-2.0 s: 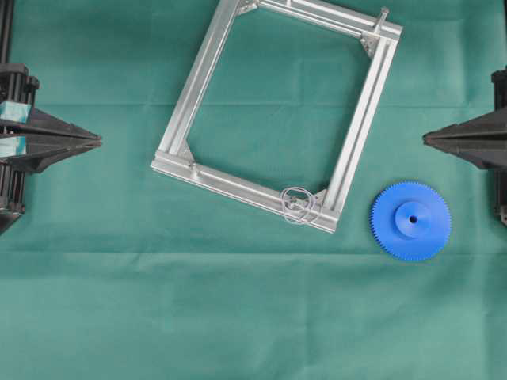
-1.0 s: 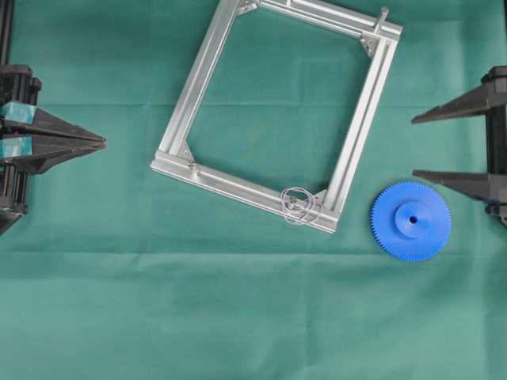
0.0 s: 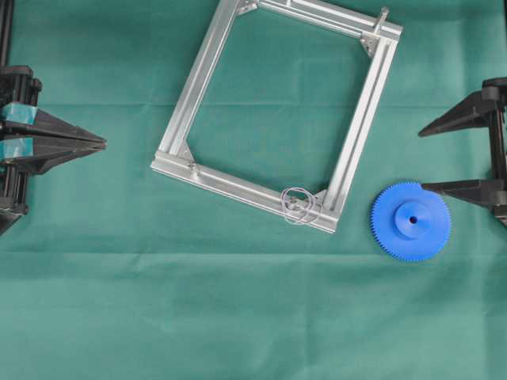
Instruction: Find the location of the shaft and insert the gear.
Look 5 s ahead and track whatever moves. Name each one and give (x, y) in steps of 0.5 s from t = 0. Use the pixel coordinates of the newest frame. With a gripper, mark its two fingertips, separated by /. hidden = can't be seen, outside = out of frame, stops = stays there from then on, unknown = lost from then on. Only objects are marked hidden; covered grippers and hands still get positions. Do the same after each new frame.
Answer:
robot's right gripper: (420, 193)/(419, 132) (433, 199)/(439, 146) (440, 208)/(447, 156) (425, 223)/(431, 172) (418, 230)/(426, 181) (412, 233)/(421, 186) (406, 238)/(416, 192) (404, 244)/(413, 198) (405, 244)/(415, 199) (406, 244)/(416, 199) (404, 247)/(414, 204)

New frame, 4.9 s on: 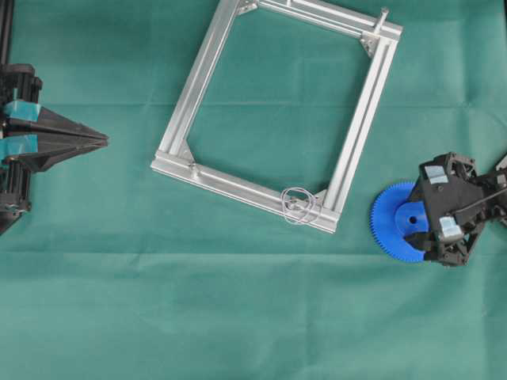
blue plastic gear: (410, 222) (409, 223) (415, 224) (421, 226) (410, 222) (397, 218) (385, 215) (345, 202) (318, 192) (312, 188) (306, 190)
robot's right gripper: (404, 246)/(414, 202) (405, 245)/(413, 209) (407, 244)/(415, 209) (413, 244)/(422, 206) (417, 239)/(425, 199) (410, 238)/(421, 198) (375, 234)/(388, 193) (326, 223)/(343, 183) (299, 209)/(318, 171) (295, 207)/(315, 169) (288, 208)/(307, 171)

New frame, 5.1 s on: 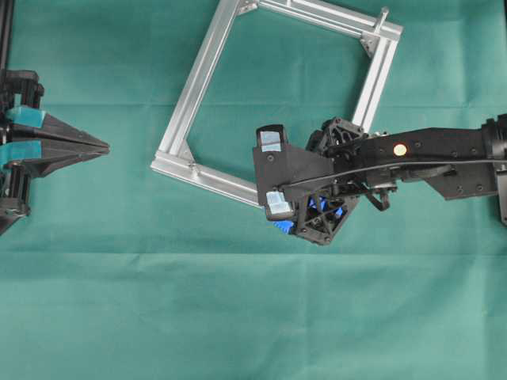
blue plastic gear: (305, 191) (294, 209) (290, 199) (290, 189) (295, 189) (297, 196) (295, 199) (294, 198) (293, 200) stops
robot's right gripper: (288, 209)/(306, 171) (278, 228)/(294, 189) (272, 218)/(289, 179) (271, 203)/(289, 165) (289, 202)/(307, 165) (283, 224)/(299, 185) (283, 224)/(299, 186) (279, 223)/(295, 185) (282, 223)/(298, 185) (283, 225)/(298, 187) (282, 227)/(297, 190)

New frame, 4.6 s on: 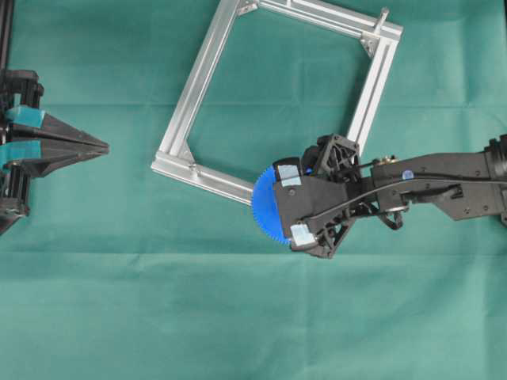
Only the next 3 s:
robot's right gripper: (283, 225)/(298, 187) (282, 228)/(297, 190) (282, 228)/(296, 190) (280, 233)/(298, 187) (282, 228)/(299, 180) (289, 217)/(306, 166) (318, 217)/(333, 166)

